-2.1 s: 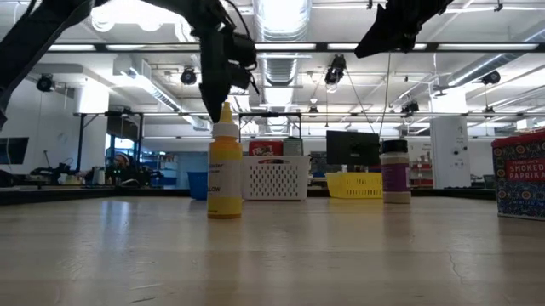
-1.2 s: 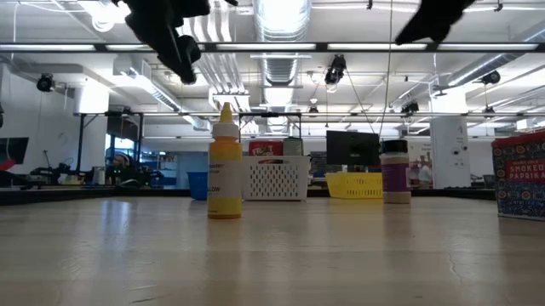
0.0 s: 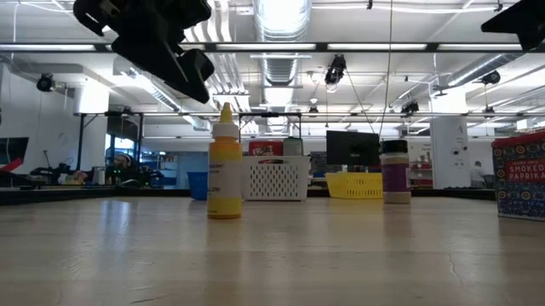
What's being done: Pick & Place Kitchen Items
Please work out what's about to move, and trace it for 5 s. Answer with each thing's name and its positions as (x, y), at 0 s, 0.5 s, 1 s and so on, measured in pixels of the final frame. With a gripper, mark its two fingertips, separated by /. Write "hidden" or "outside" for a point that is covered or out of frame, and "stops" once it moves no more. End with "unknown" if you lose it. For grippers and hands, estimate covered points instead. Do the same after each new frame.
yellow squeeze bottle: (225, 168) (225, 168) (225, 168) (225, 168) (225, 168) (216, 153) (210, 117) (212, 117) (213, 142) (213, 156) (212, 161)
robot's left gripper: (205, 100)/(184, 85) (214, 129)/(195, 122) (235, 134)/(219, 127) (239, 131)/(224, 125) (238, 133)/(227, 128) (230, 129)/(222, 126) (214, 77)/(214, 74) (206, 99)/(209, 97) (216, 128)/(220, 129) (214, 138)/(218, 139) (213, 141)/(218, 141)

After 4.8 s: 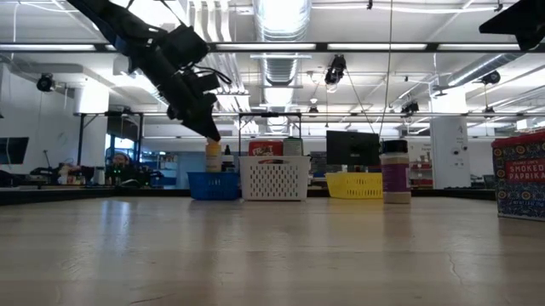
yellow squeeze bottle: (213, 157) (212, 167) (213, 174) stops
robot's left gripper: (215, 139)/(219, 139) (211, 155)/(215, 156) (213, 160)/(218, 161) (213, 158)/(219, 159) (212, 144)/(219, 145) (214, 85)/(220, 80) (206, 57)/(203, 43) (165, 95)/(153, 84) (150, 144)/(141, 144) (148, 147)/(145, 147) (148, 149)/(146, 147)
robot's right gripper: (480, 31)/(480, 32) (480, 31)/(480, 31) (480, 31)/(480, 32) (480, 31)/(480, 32) (480, 31)/(480, 31) (480, 31)/(480, 31) (474, 1)/(474, 1) (433, 41)/(433, 41) (419, 66)/(419, 66) (408, 85)/(414, 90) (392, 92)/(406, 98)

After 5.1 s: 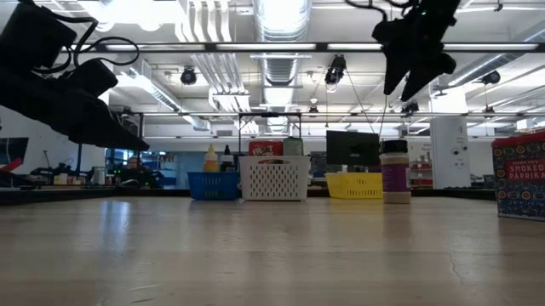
spice jar with purple label: (395, 172) (395, 172) (395, 172) (395, 169) (394, 166) (377, 147) (347, 135) (347, 154) (345, 170) stops
robot's right gripper: (387, 94)/(402, 101) (388, 123)/(404, 125) (387, 134)/(401, 136) (387, 155)/(401, 155) (388, 150)/(398, 151) (375, 134)/(385, 136) (344, 118)/(356, 121) (342, 139)/(353, 139) (337, 160)/(349, 159) (335, 160)/(348, 159) (341, 139)/(354, 136)

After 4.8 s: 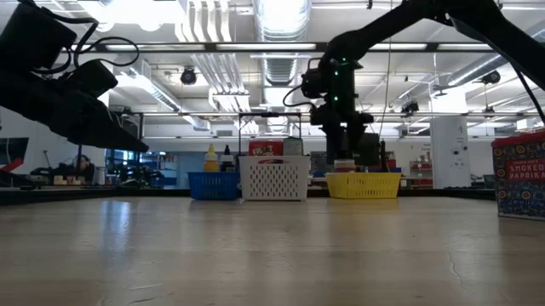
smoked paprika tin: (530, 175) (530, 175) (530, 175) (530, 175) (530, 175) (530, 175) (530, 175) (510, 170) (458, 159) (400, 136) (383, 131)
robot's right gripper: (336, 155)/(350, 154) (336, 104)/(348, 104) (381, 38)/(395, 48) (475, 60)/(501, 69) (516, 96)/outside (527, 135)/outside (518, 157)/outside (520, 157)/(542, 158) (443, 148)/(461, 151) (386, 121)/(404, 124) (375, 112)/(393, 115)

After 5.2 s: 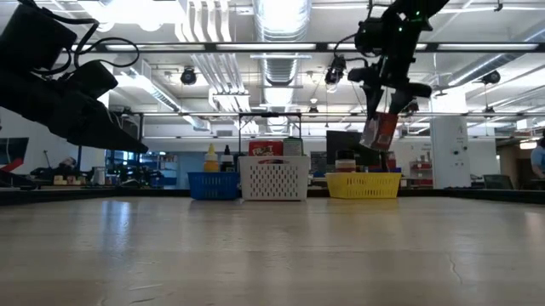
smoked paprika tin: (379, 132) (375, 148) (375, 176) (370, 178) stops
robot's right gripper: (369, 117)/(386, 120) (365, 135)/(380, 137) (367, 151)/(382, 152) (367, 149)/(378, 149) (378, 149)/(386, 149) (382, 161)/(389, 160) (394, 136)/(398, 136) (456, 67)/(463, 70) outside outside outside

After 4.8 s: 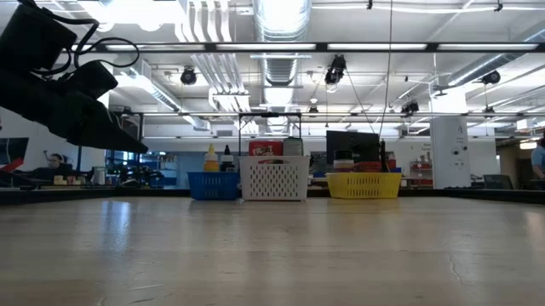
orange-red food packet: hidden hidden hidden (525, 110) (428, 99) (415, 124) (390, 134) (385, 143) (384, 152) (384, 152) (386, 147)
robot's right gripper: outside outside outside outside (431, 80)/(431, 80) (403, 109)/(403, 109) (386, 126)/(386, 126) (380, 124)/(380, 124) (378, 136)/(378, 136) (378, 131)/(378, 131) (382, 123)/(382, 123)

